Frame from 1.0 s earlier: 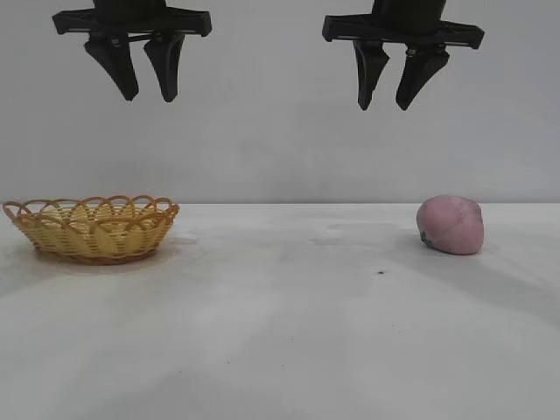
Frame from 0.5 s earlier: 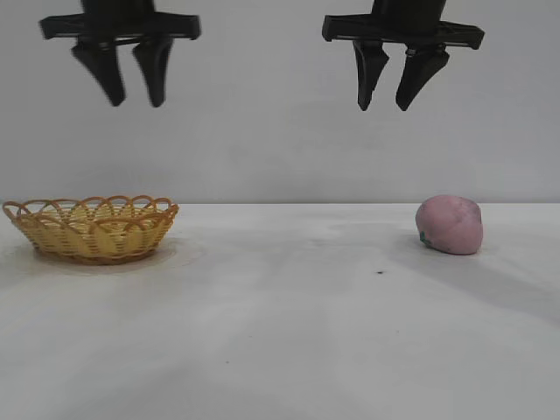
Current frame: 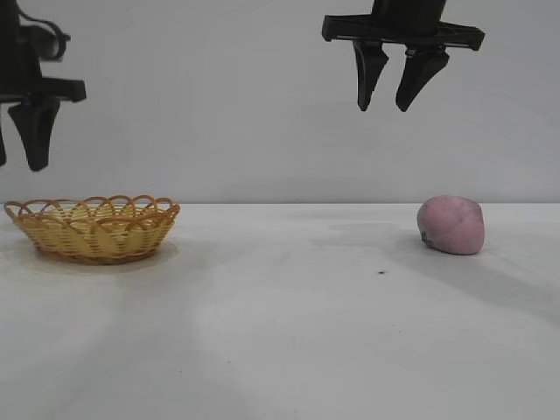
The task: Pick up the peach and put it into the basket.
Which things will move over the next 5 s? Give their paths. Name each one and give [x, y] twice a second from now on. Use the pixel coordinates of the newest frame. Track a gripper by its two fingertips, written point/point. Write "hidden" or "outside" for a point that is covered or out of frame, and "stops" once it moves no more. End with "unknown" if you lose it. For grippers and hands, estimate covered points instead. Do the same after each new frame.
yellow woven basket: [93, 229] [96, 227] [196, 212] [257, 245] [255, 249] [253, 253] stops
pink peach: [451, 225] [451, 225] [451, 225] [451, 225] [451, 225] [451, 225] [451, 225] [451, 225] [451, 225] [412, 192] [325, 118]
robot's left gripper: [9, 174]/[39, 176] [35, 237]/[47, 236] [119, 188]/[119, 188] [174, 248]/[178, 246] [121, 237]/[169, 215] outside/[1, 158] outside outside stops
robot's right gripper: [365, 116]/[393, 117] [365, 116]/[393, 117] [365, 117]/[393, 118] [366, 118]/[394, 119] [367, 119]/[395, 120] [364, 117]/[392, 119] [364, 118]/[392, 119] [364, 119]/[393, 120] [385, 133]/[414, 131] [441, 237]/[456, 234] [323, 119]/[323, 119]

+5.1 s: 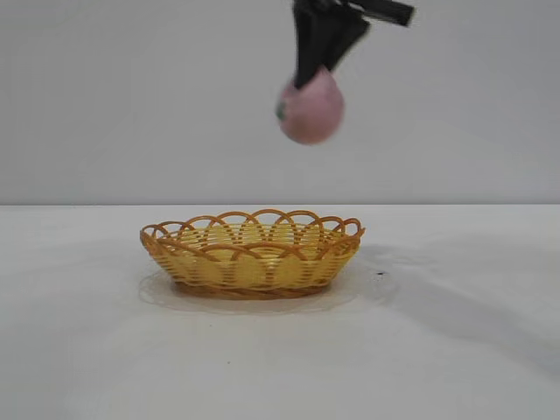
pink peach: [311, 106] [286, 172] [263, 233] stops
robot's right gripper: [299, 100]/[299, 100] [251, 198]/[251, 198] [225, 196]/[262, 199] [422, 140]/[457, 140] [494, 163]/[530, 162] outside outside stops

